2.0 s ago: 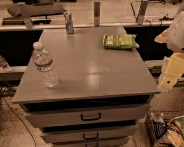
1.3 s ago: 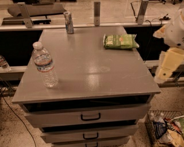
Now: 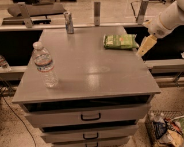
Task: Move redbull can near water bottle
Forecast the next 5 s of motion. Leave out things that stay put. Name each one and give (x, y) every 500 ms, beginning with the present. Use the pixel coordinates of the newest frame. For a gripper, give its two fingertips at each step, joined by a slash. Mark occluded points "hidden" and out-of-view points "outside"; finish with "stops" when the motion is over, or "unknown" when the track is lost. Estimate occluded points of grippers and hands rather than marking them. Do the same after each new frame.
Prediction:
robot gripper: (139, 56)/(138, 52) (130, 55)/(130, 50) (117, 49)/(118, 44) (101, 42)/(104, 36) (88, 37)/(92, 30) (77, 33)/(82, 25) (65, 30)/(71, 20) (62, 29)/(69, 19) (59, 29)/(66, 19) (58, 29)/(65, 19) (60, 28)/(66, 19)

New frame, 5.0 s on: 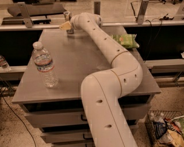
silver and blue Red Bull can: (69, 23) (70, 22) (75, 16) (87, 6) (98, 1) (102, 1) (101, 1) (105, 8) (107, 23) (101, 48) (92, 60)
robot gripper: (60, 28)/(66, 19) (65, 23)/(68, 20) (70, 16)/(73, 13) (81, 5)/(85, 3) outside outside outside (99, 7)/(102, 5) (101, 25)/(105, 18) (96, 51)/(98, 43) (87, 63)/(89, 55)

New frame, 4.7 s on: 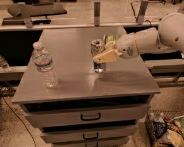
silver and blue Red Bull can: (99, 56) (89, 62) (79, 68) (72, 62) (67, 55) (68, 57) (71, 59) (72, 62) (72, 66) stops
robot gripper: (94, 59)/(96, 51) (84, 65)/(86, 57) (74, 71)/(76, 62) (67, 66)/(69, 57) (61, 59)/(64, 50) (62, 61)/(65, 52) (65, 63)/(68, 54) (66, 66)/(70, 57) (64, 69)/(68, 61) (66, 82)/(78, 56) (67, 85)/(81, 54)

